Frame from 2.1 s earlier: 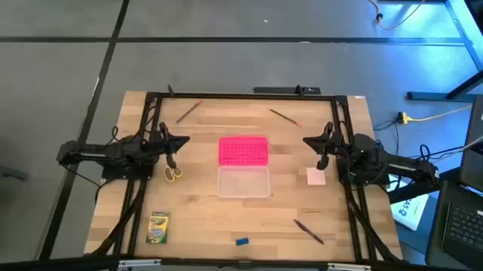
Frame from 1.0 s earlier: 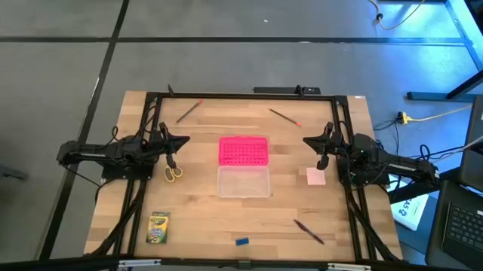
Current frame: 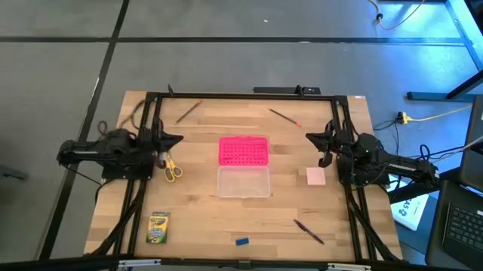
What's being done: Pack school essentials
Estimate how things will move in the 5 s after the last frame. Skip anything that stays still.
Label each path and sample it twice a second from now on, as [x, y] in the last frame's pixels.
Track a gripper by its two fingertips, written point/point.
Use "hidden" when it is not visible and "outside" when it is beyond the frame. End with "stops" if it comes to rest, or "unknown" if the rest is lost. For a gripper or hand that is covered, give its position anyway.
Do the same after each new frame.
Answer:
robot's left gripper: [183, 137]/[183, 137] [185, 128]/[185, 128] [191, 142]/[191, 142] [192, 148]/[192, 148] [183, 153]/[183, 153] [182, 162]/[182, 162] [178, 159]/[178, 159] stops
robot's right gripper: [306, 135]/[306, 134] [314, 128]/[315, 127] [314, 122]/[314, 121] [296, 137]/[296, 136] [291, 138]/[291, 137] [291, 138]/[291, 137] [291, 138]/[291, 137] [291, 138]/[291, 137] [289, 129]/[289, 128] [290, 144]/[289, 142] [290, 144]/[289, 143]

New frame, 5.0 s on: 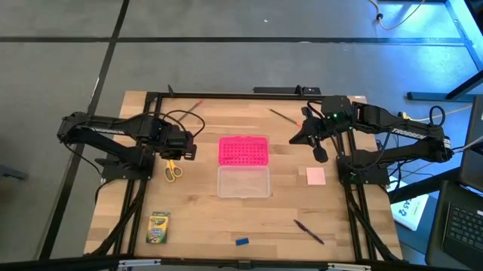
robot's left gripper: [179, 157]/[179, 157] [175, 159]/[175, 159] [173, 162]/[178, 162] [174, 164]/[184, 163] [176, 172]/[185, 170] [177, 171]/[186, 168] [177, 171]/[185, 168] [178, 171]/[187, 168] [178, 171]/[186, 168] [179, 170]/[183, 169] [181, 170]/[181, 170]

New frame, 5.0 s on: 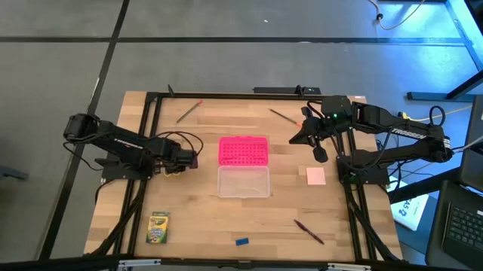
yellow-handled scissors: [171, 160] hidden hidden hidden [229, 166] [241, 173] [245, 178] [243, 181] [240, 184] stops
robot's left gripper: [181, 170]/[181, 170] [181, 173]/[181, 173] [187, 174]/[188, 174] [193, 172]/[194, 173] [212, 175]/[212, 175] [231, 183]/[231, 184] [231, 188]/[231, 188] [230, 189]/[230, 189] [227, 191]/[227, 191] [228, 188]/[228, 188] [228, 186]/[228, 189]
robot's right gripper: [289, 144]/[289, 142] [289, 144]/[289, 142] [289, 144]/[289, 142] [289, 144]/[289, 142] [291, 144]/[291, 143] [302, 146]/[301, 145] stops

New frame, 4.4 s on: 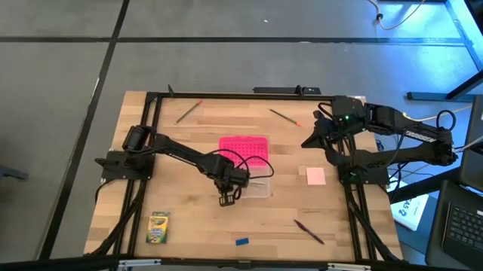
robot's left gripper: [228, 188]/[228, 188] [228, 186]/[228, 190] [225, 179]/[227, 182] [204, 188]/[207, 190] [175, 210]/[178, 212] [154, 227]/[157, 228] [155, 233]/[158, 234] stops
robot's right gripper: [302, 148]/[302, 146] [302, 148]/[302, 146] [302, 147]/[302, 146] [302, 149]/[302, 147] [304, 156]/[303, 155] [302, 158]/[302, 157] [310, 170]/[309, 169] [301, 164]/[301, 163] stops

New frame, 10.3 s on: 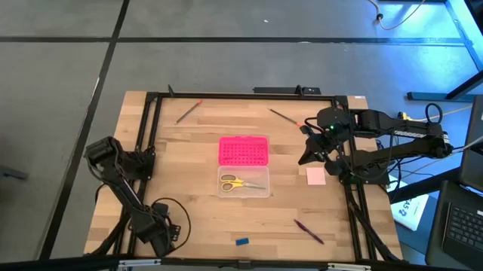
yellow and green crayon box: [158, 227] hidden hidden hidden hidden hidden [180, 214] [189, 210] [201, 201] [215, 190] [229, 178]
robot's left gripper: [148, 226]/[167, 230] [155, 221]/[174, 226] [158, 218]/[174, 225] [160, 218]/[174, 224] [162, 216]/[175, 224] [166, 216]/[179, 224] [180, 212]/[192, 221] [190, 207]/[201, 216] [197, 200]/[207, 209] [217, 177]/[222, 191] [235, 171]/[236, 185]
robot's right gripper: [299, 165]/[299, 164] [299, 165]/[298, 164] [299, 165]/[298, 164] [299, 165]/[298, 164] [299, 165]/[298, 164] [299, 165]/[298, 164] [299, 165]/[298, 164] [299, 165]/[298, 164] [299, 165]/[298, 164] [296, 163]/[295, 162] [291, 157]/[291, 156]

